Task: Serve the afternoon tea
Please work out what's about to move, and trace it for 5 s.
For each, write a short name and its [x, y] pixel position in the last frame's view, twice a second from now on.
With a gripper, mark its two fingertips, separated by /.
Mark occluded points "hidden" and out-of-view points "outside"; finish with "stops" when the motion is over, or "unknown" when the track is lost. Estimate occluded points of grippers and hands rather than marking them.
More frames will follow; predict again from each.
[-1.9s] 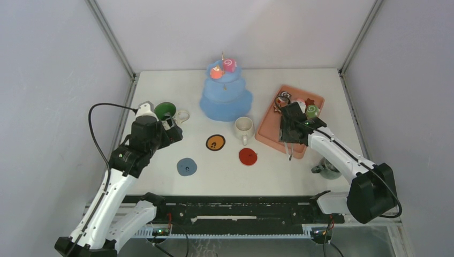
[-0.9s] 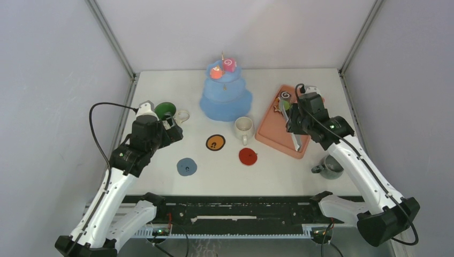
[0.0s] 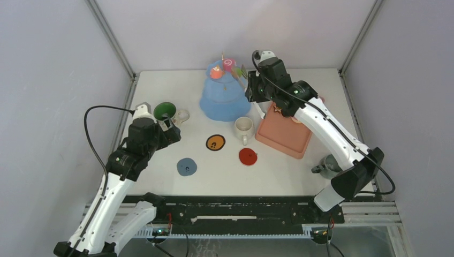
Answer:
metal serving tongs: [250, 92] [243, 89] [248, 87] [254, 84] [280, 103] [303, 128] [305, 131] stops
green macaron: [238, 72] [232, 70] [231, 73] [230, 76] stops
robot's right gripper: [248, 93]/[256, 92] [241, 89]/[248, 88] [239, 92]/[249, 90] [241, 89]/[250, 87] [284, 109]/[287, 109] [301, 135]/[307, 136] [302, 134]/[309, 136] [306, 127]/[313, 131] [306, 130]/[312, 133] [306, 128]/[312, 132] [305, 131]/[309, 134]

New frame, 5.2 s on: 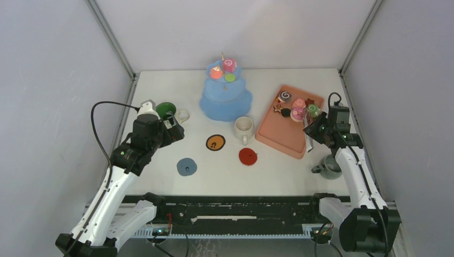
metal serving tongs: [309, 131] [304, 122] [278, 110] [262, 99] [254, 94] [249, 94] [248, 93] [252, 92] [268, 100] [297, 116] [315, 126]
pink frosted donut: [298, 114] [290, 102] [262, 93] [245, 85] [237, 82] [231, 82] stops
robot's left gripper: [163, 136]/[182, 129] [162, 136]/[182, 128] [159, 137]/[179, 129] [157, 138]/[177, 131] [156, 140]/[176, 132] [153, 141]/[173, 133] [153, 141]/[173, 133] [152, 141]/[173, 133] [154, 141]/[174, 133] [157, 137]/[177, 130] [159, 136]/[179, 129]
robot's right gripper: [306, 130]/[310, 133] [301, 122]/[305, 125] [270, 109]/[274, 111] [259, 98]/[264, 99] [250, 94]/[254, 95] [244, 93]/[248, 94] [242, 92]/[248, 94] [245, 94]/[252, 96] [260, 98]/[265, 100] [298, 119]/[304, 121] [313, 127]/[320, 130]

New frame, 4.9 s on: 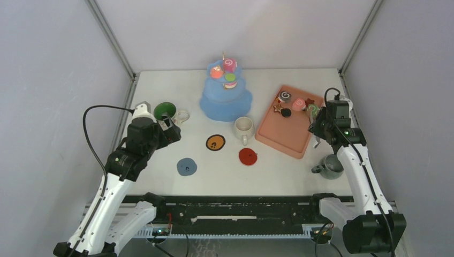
metal serving tongs: [315, 126] [317, 124] [319, 123] [318, 123] [304, 124] [283, 123] [264, 120] [258, 113] [249, 110] [250, 108] [257, 108]
green swirl roll cake: [312, 109] [312, 109] [312, 109] [309, 106] [290, 104] [266, 105] [245, 104] [243, 99] hidden hidden hidden
robot's right gripper: [311, 127]/[318, 131] [315, 123]/[323, 127] [316, 123]/[319, 125] [318, 121]/[322, 124] [297, 126]/[301, 127] [268, 127]/[272, 128] [262, 121]/[265, 122] [255, 112]/[258, 113] [247, 109]/[250, 110] [245, 107]/[250, 110] [252, 106]/[257, 109]

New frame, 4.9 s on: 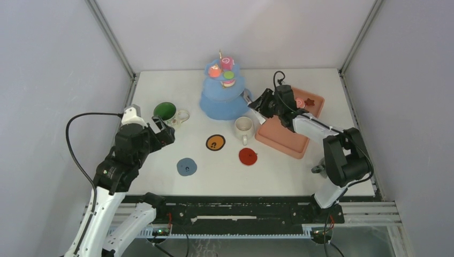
metal serving tongs: [253, 107] [284, 117] [305, 129] [302, 122] [303, 117] [304, 116] [304, 118] [303, 117] [302, 116] [305, 116] [306, 116]
salmon pink swirl roll cake: [299, 104] hidden [299, 104] [299, 104] [299, 102] [299, 102] [299, 102] [300, 101] [300, 101] [301, 99] [303, 95]
robot's right gripper: [250, 105]/[255, 109] [281, 117]/[285, 119] [300, 133]/[306, 137] [299, 121]/[305, 125] [300, 115]/[307, 120] [304, 113]/[309, 119] [302, 119]/[307, 125] [300, 116]/[305, 122] [300, 116]/[305, 122] [304, 114]/[307, 120] [307, 117]/[307, 117]

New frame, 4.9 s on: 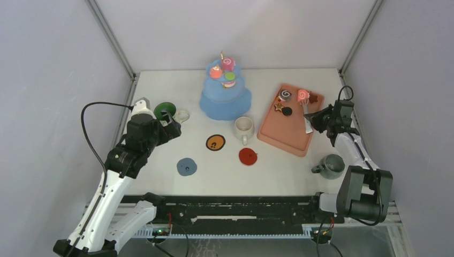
metal serving tongs: [306, 116] [306, 116] [284, 121] [259, 126] [243, 117] [234, 109] [234, 105] [234, 101] [237, 102] [256, 119] [293, 120]
salmon pink swirl roll cake: [303, 96] [301, 92] [267, 94] [234, 103] [218, 98] [212, 90] [214, 87] stops
robot's right gripper: [307, 117]/[307, 117] [306, 117]/[307, 117] [282, 121]/[283, 122] [258, 127]/[259, 128] [241, 120]/[242, 120] [235, 112]/[235, 113] [235, 105]/[236, 105] [232, 101]/[236, 105] [234, 102]/[237, 105] [254, 121]/[256, 122] [292, 120]/[296, 122]

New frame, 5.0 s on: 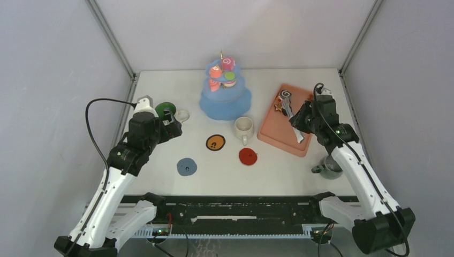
metal serving tongs: [293, 120] [301, 112] [299, 107] [299, 106] [302, 107] [306, 108] [307, 107] [308, 106] [305, 106] [308, 105] [295, 104]
chocolate swirl roll cake: [284, 95] [284, 95] [284, 95] [284, 95] [287, 94] [291, 94] [292, 94] [292, 94] [291, 94] [297, 89] [278, 83]
robot's right gripper: [291, 120]/[295, 122] [299, 111]/[303, 115] [297, 107]/[301, 111] [297, 106]/[301, 109] [301, 105]/[304, 107] [305, 106]/[308, 109] [306, 109]/[310, 112] [307, 106]/[311, 110] [303, 105]/[307, 110] [307, 108]/[307, 108] [297, 104]/[297, 104]

